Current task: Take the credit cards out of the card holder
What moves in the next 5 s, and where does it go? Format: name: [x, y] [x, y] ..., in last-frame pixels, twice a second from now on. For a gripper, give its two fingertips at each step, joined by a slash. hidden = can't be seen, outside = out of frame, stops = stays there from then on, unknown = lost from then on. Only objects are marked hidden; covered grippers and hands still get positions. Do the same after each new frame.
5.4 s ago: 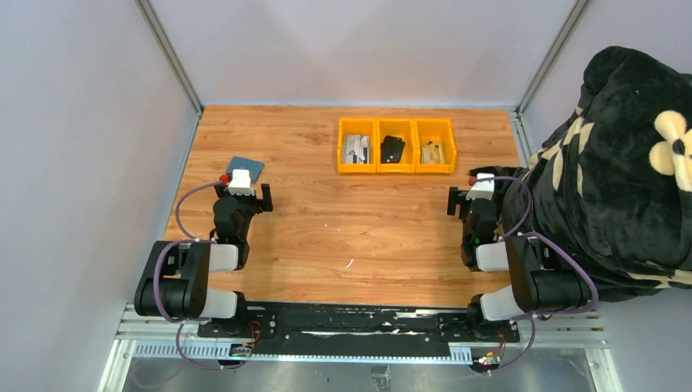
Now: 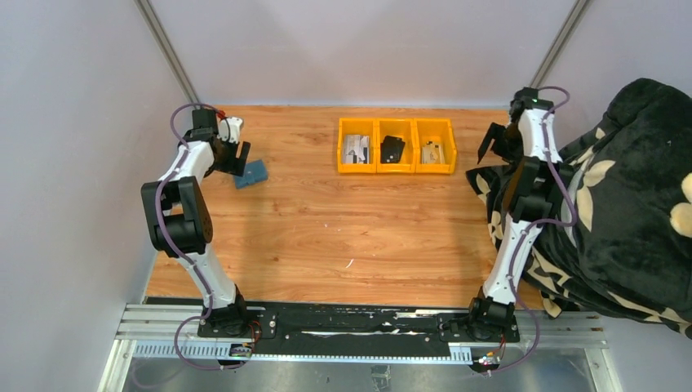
blue card holder: [250, 173] [250, 173] [250, 173] [250, 173] [250, 173] [250, 173] [253, 171] [255, 169] [256, 168] [272, 186] [292, 211]
black blanket with cream flowers: [601, 212] [592, 245] [582, 279] [566, 245] [554, 230] stops
robot's left gripper: [219, 167]/[243, 172] [220, 167]/[244, 174] [220, 168]/[244, 174] [219, 168]/[243, 173] [216, 167]/[241, 172] [208, 174]/[231, 178] [215, 183]/[235, 183] [231, 174]/[248, 170] [236, 171]/[245, 168] [260, 178]/[261, 178] [286, 199]/[286, 199]
robot's right gripper: [478, 163]/[502, 174] [484, 183]/[486, 183] [463, 154]/[463, 154] [500, 67]/[500, 67] [486, 53]/[501, 67] [407, 99]/[427, 105] [387, 137]/[409, 138] [391, 141]/[411, 142] [393, 142]/[413, 143] [401, 146]/[419, 146] [406, 133]/[426, 134]

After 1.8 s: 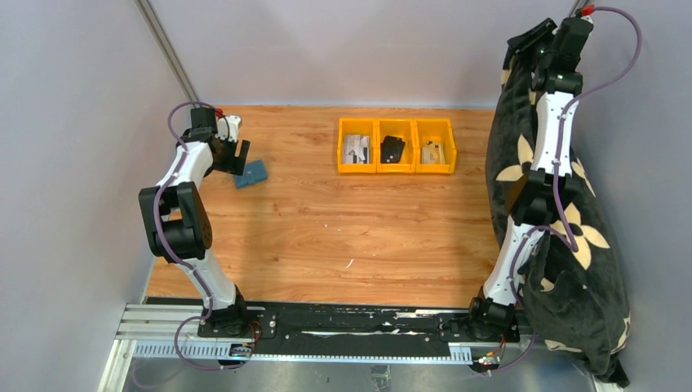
blue card holder: [250, 173] [250, 173] [251, 173] [255, 169] [255, 168] [266, 179] [285, 202] [299, 224] [298, 224] [298, 220] [300, 215]
yellow three-compartment bin with cards: [396, 145] [396, 145] [396, 145] [396, 145] [396, 145] [397, 144] [398, 144] [398, 144] [370, 166] [356, 181] [355, 185]
black blanket with cream flowers: [556, 222] [552, 239] [551, 234] stops
robot's left gripper: [217, 166]/[242, 171] [212, 172]/[236, 176] [207, 182]/[228, 184] [225, 174]/[242, 172] [231, 174]/[245, 169] [248, 166]/[249, 166] [284, 196]/[284, 196] [296, 212]/[296, 212] [295, 211]/[296, 211] [297, 208]/[297, 208] [298, 205]/[298, 205]
robot's right gripper: [509, 40]/[518, 50] [423, 75]/[441, 83] [389, 135]/[411, 138] [391, 138]/[412, 139] [392, 141]/[412, 142] [398, 150]/[417, 151] [403, 140]/[422, 140] [412, 140]/[421, 140] [392, 160]/[399, 160] [366, 181]/[373, 181] [362, 174]/[378, 174]

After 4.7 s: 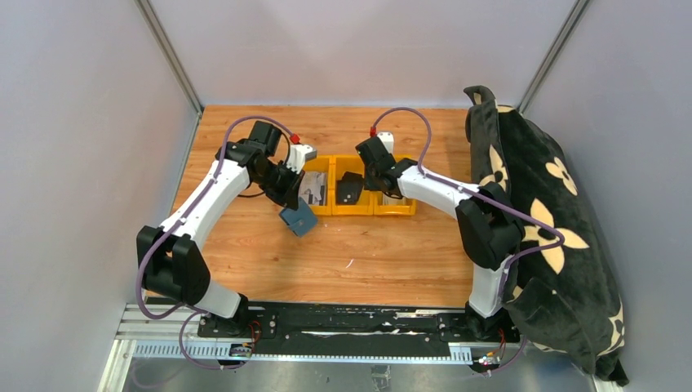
blue card holder: [298, 218] [301, 213] [307, 207] [311, 204] [313, 209] [312, 219] [311, 220] [305, 207] [303, 182] [301, 164] [296, 163]
robot's left gripper: [298, 207]/[298, 207] [299, 203]/[299, 203] [301, 197]/[301, 197] [302, 193]/[302, 193] [290, 194]/[304, 219] [302, 210]/[304, 215] [306, 209]/[310, 219] [310, 207]/[311, 210] [303, 177]/[307, 178] [299, 160]/[302, 160] [294, 159]/[297, 159]
robot's right gripper: [370, 182]/[376, 182] [352, 161]/[378, 160] [325, 201]/[335, 187] [317, 219]/[317, 218] [316, 216]/[316, 214] [322, 227]/[322, 224] [317, 225]/[317, 222] [318, 215]/[321, 207] [324, 179]/[345, 165] [301, 179]/[321, 169] [298, 173]/[315, 166]

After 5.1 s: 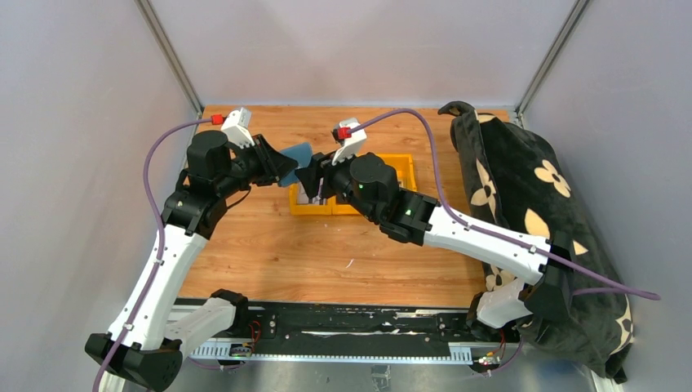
blue card holder: [294, 164] [293, 164] [294, 164] [298, 162] [299, 160] [301, 159] [305, 161] [302, 158] [300, 156] [309, 167] [309, 174]
robot's left gripper: [292, 161]/[296, 160] [291, 161]/[295, 160] [292, 161]/[296, 160] [295, 159]/[298, 158] [296, 158]/[299, 156] [297, 155]/[300, 154] [301, 158]/[304, 157] [299, 155]/[301, 155] [296, 150]/[298, 150] [307, 163]/[309, 164] [308, 172]/[309, 173]
robot's right gripper: [296, 170]/[315, 162] [291, 170]/[307, 163] [291, 171]/[304, 165] [293, 170]/[311, 162] [296, 168]/[308, 163] [304, 164]/[305, 164] [311, 168]/[311, 168] [326, 174]/[326, 174] [335, 170]/[353, 165] [320, 187]/[330, 177] [319, 193]/[321, 191]

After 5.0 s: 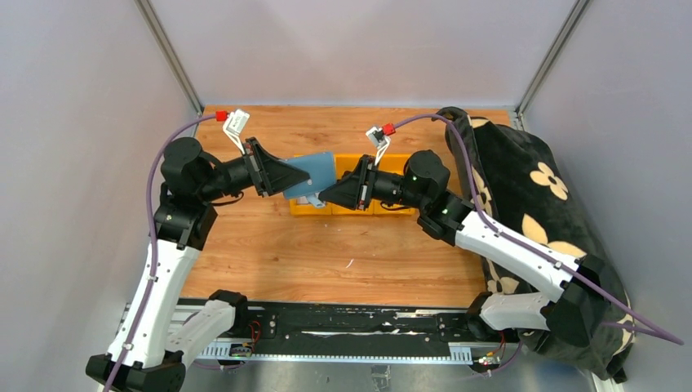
blue card holder: [309, 174] [310, 171] [317, 171] [333, 191] [321, 219] [323, 226] [314, 233] [309, 239] [305, 256] [299, 269] [303, 272]
robot's left gripper: [308, 172]/[309, 173] [308, 168]/[309, 168] [307, 161]/[308, 161] [267, 156]/[294, 179] [278, 184]/[296, 214] [287, 191]/[297, 218] [318, 219]/[315, 261] [318, 218]/[315, 261] [308, 196]/[314, 241] [309, 216]/[308, 263] [312, 228]/[305, 275]
robot's right gripper: [319, 193]/[321, 191] [309, 187]/[310, 185] [305, 191]/[305, 191] [321, 181]/[321, 181] [332, 217]/[332, 217] [326, 228]/[326, 228] [313, 240]/[313, 240] [302, 255]/[302, 255] [301, 270]/[301, 270] stops

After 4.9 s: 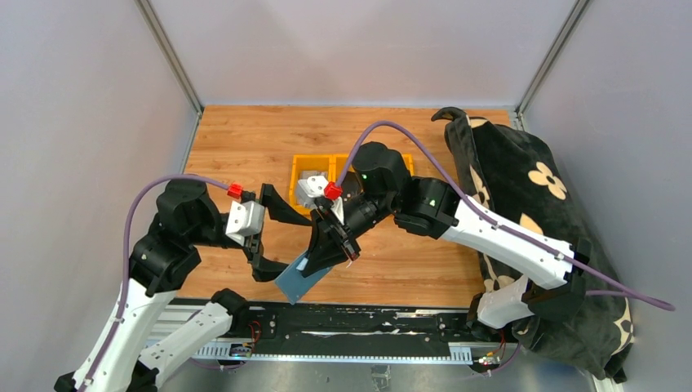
blue card holder: [303, 275] [304, 261] [300, 244] [305, 230] [316, 218] [322, 201] [323, 186] [325, 172] [325, 168] [325, 176] [323, 179]
robot's left gripper: [312, 223]/[307, 270] [313, 230]/[305, 278] [325, 217]/[317, 261] [321, 221]/[321, 232] [320, 215]/[320, 215] [330, 169]/[330, 169] [329, 161]/[329, 161] [328, 161]/[328, 161] [327, 162]/[327, 162] [326, 163]/[326, 163] [327, 171]/[327, 171]
robot's right gripper: [301, 272]/[301, 272] [299, 258]/[299, 258] [295, 247]/[295, 247] [307, 227]/[307, 227] [323, 206]/[319, 186] [336, 220]/[337, 199] [337, 209]/[337, 196] [337, 198]/[338, 186] [333, 186]/[336, 176] [332, 180]/[329, 168] [331, 169]/[329, 166]

